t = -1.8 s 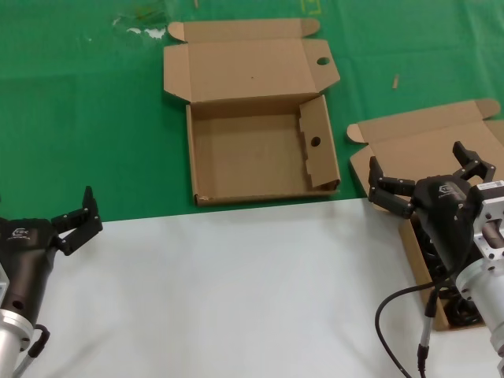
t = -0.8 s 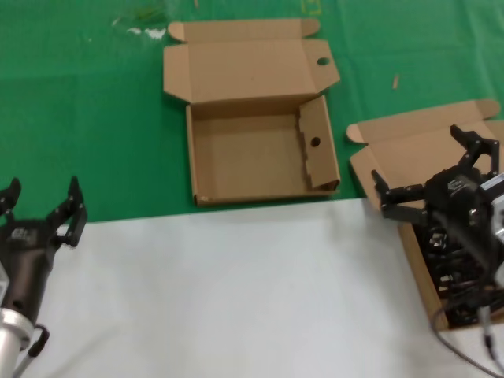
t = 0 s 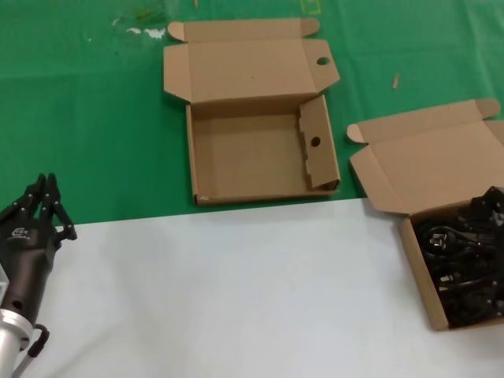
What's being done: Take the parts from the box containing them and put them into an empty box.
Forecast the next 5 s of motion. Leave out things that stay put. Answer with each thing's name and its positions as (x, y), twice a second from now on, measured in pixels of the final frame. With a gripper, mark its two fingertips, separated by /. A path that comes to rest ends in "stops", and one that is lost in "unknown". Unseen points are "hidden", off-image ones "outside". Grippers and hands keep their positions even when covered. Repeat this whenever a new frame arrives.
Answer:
bundled black power cord: (470, 240) (470, 240) (469, 239) (467, 238) (449, 212) (374, 168) (287, 138) (255, 139) (251, 145) stops
robot's right gripper: (464, 295)/(462, 213) (484, 282)/(469, 209) (470, 270)/(458, 214) (463, 256)/(458, 227) (458, 237)/(456, 227) (371, 173)/(370, 165) (271, 144)/(269, 136) (242, 147)/(241, 139) (247, 150)/(244, 134) (234, 147)/(238, 96) (229, 150)/(250, 75)

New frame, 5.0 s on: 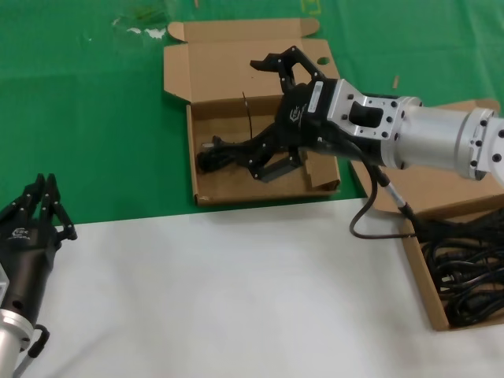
robot's left gripper: (41, 176)/(49, 175) (32, 177)/(57, 176) (14, 181)/(72, 180) (1, 186)/(81, 185) outside/(85, 187) stops
robot's right gripper: (229, 150)/(250, 75) (227, 144)/(271, 63) (248, 133)/(309, 67) (289, 132)/(362, 86) (345, 149)/(424, 125) (372, 162)/(452, 147) stops

